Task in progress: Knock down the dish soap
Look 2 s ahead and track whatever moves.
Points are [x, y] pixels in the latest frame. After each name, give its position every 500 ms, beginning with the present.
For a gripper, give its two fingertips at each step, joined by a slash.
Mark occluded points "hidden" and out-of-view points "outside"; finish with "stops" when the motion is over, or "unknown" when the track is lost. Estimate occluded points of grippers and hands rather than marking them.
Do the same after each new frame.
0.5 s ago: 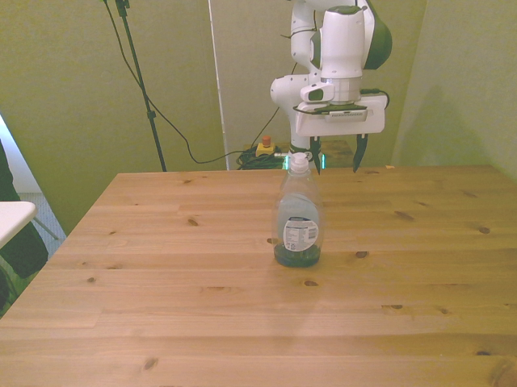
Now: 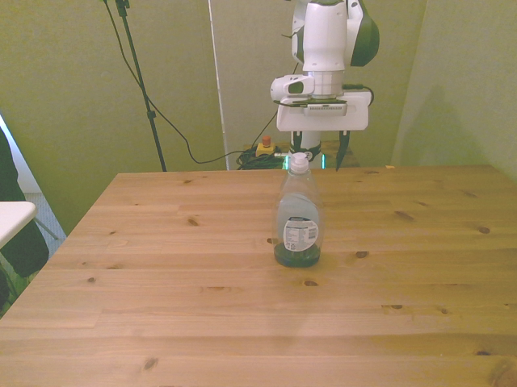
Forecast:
clear dish soap bottle: [298, 217] [298, 217] [298, 217] [306, 272] [310, 305]
robot gripper: [300, 171]/[338, 171] [295, 170]/[317, 170] [296, 187]/[301, 187] [292, 220]/[297, 220] [290, 239]/[294, 239]

